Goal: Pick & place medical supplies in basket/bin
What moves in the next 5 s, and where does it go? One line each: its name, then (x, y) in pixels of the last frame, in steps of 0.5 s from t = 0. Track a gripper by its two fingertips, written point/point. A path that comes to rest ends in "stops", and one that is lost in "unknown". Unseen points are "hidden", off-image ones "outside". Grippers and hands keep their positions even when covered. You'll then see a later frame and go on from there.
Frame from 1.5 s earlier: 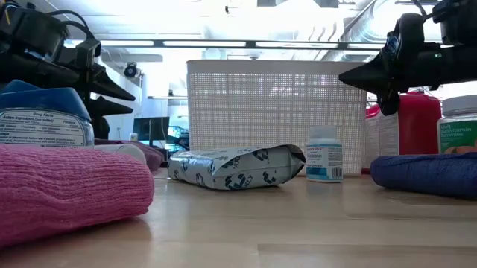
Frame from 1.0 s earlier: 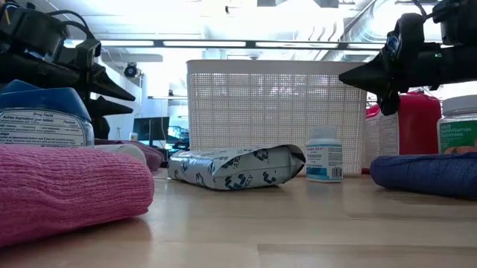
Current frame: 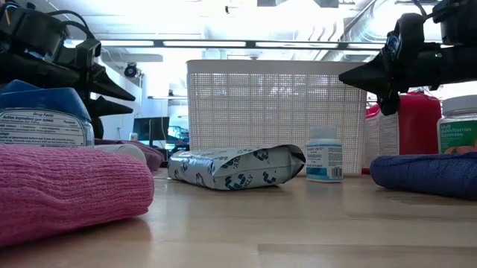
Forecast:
robot's left gripper: (134, 111)/(136, 97) (134, 111)/(136, 97) (134, 112)/(136, 98) (134, 112)/(137, 99) (135, 111)/(139, 96) (137, 27)/(134, 12) outside outside outside outside outside
robot's right gripper: (337, 80)/(337, 80) (337, 80)/(337, 80) (337, 80)/(337, 80) (337, 80)/(337, 80) (337, 80)/(337, 80) (337, 80)/(337, 80) (337, 63)/(337, 63) outside outside outside (381, 45)/(388, 47)

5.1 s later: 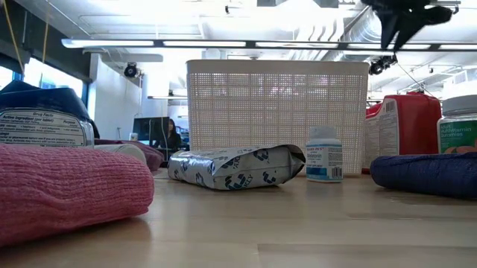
red and white first aid case: (399, 134) (399, 134) (399, 133) (398, 107) (339, 43) (273, 53) (264, 103) (253, 126) (249, 126) (247, 117) (246, 127)
robot's right gripper: (385, 53)/(396, 55) (390, 91)/(402, 92) (391, 110)/(400, 110) (400, 74)/(404, 73) outside/(348, 1) (276, 34)/(277, 34) (261, 78)/(261, 77) (257, 100)/(257, 100) (269, 110)/(269, 108) (256, 98)/(257, 96) (255, 95)/(256, 92)

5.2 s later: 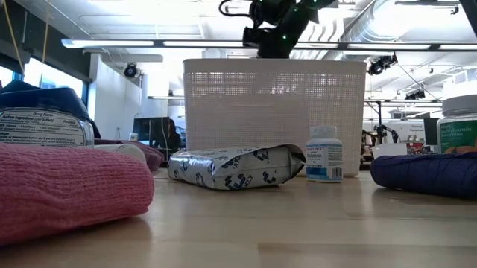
red and white first aid case: (247, 127) (248, 128) (249, 129) (249, 130) (249, 129) (249, 129) (248, 129) (247, 135) (244, 143) stops
white mesh basket: (274, 118) (274, 118) (274, 118) (274, 118) (274, 118) (274, 118) (274, 118) (270, 118) (264, 118) stops
robot's left gripper: outside outside outside outside outside outside outside outside outside outside (241, 50)/(249, 39)
robot's right gripper: (250, 90)/(250, 92) (250, 78)/(252, 85) (253, 84)/(256, 94) (252, 87)/(255, 96) (251, 88)/(254, 100) (250, 87)/(251, 94) (249, 87)/(250, 90) (246, 93)/(246, 96) (242, 99)/(246, 107) (254, 96)/(259, 102) (304, 22)/(308, 32)

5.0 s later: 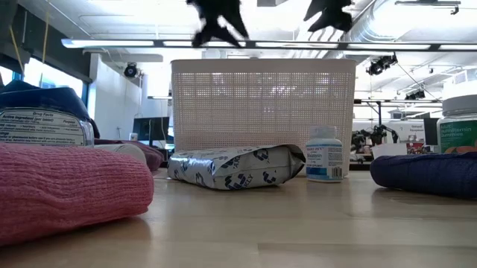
robot's left gripper: (241, 50)/(249, 39) (253, 61)/(255, 58) (241, 97)/(242, 96) (239, 128)/(239, 127) (238, 133)/(239, 134) (233, 127)/(233, 126) (228, 147)/(230, 147) (227, 148)/(228, 148) (235, 126)/(236, 126) (228, 124)/(231, 125) (277, 110)/(282, 107)
robot's right gripper: (304, 22)/(308, 32) (314, 10)/(318, 20) (301, 18)/(307, 26) (299, 18)/(305, 27) (301, 19)/(307, 28) (304, 22)/(310, 31) (305, 22)/(310, 31) (307, 23)/(313, 32) (313, 31)/(319, 38) (311, 25)/(317, 34) (314, 26)/(320, 36)

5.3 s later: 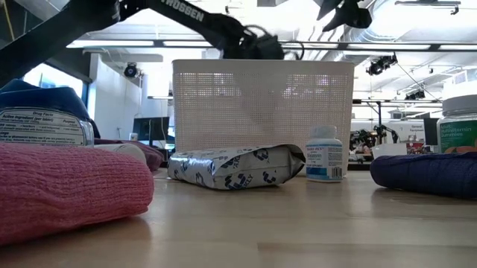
clear tablet jar with blue lid: (41, 141) (41, 141) (41, 141) (41, 141) (41, 141) (41, 141) (41, 141) (41, 141) (41, 141) (41, 141) (66, 142)
robot's left gripper: (268, 132)/(272, 133) (258, 129)/(261, 130) (260, 85)/(264, 82) (260, 34)/(264, 26) (210, 1)/outside outside outside outside outside outside outside
robot's right gripper: (316, 21)/(322, 31) (319, 21)/(324, 31) (325, 11)/(330, 22) outside/(345, 8) outside outside outside outside outside outside outside

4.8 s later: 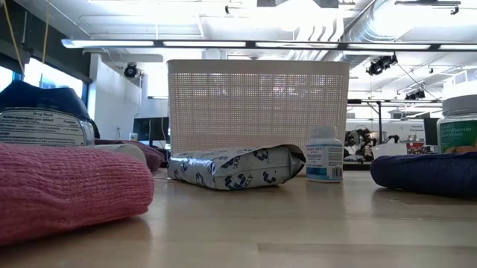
pink bandage roll: (73, 192) (78, 191) (79, 191) stops
clear tablet jar with blue lid: (42, 141) (102, 144) (114, 144) (115, 144) (117, 144) (125, 144) (133, 144) stops
white and teal tube: hidden (93, 171) (93, 171) (93, 171) (93, 162) (89, 154) (95, 159) (94, 165) (94, 171) stops
robot's left gripper: outside outside (3, 86)/(4, 52) outside outside outside outside outside outside outside outside
robot's right gripper: outside outside outside outside/(209, 11) (164, 64)/(185, 103) (123, 79)/(154, 124) (96, 111)/(138, 156) (91, 109)/(134, 153) (120, 146)/(163, 181) (124, 149)/(165, 182) (121, 142)/(163, 181)

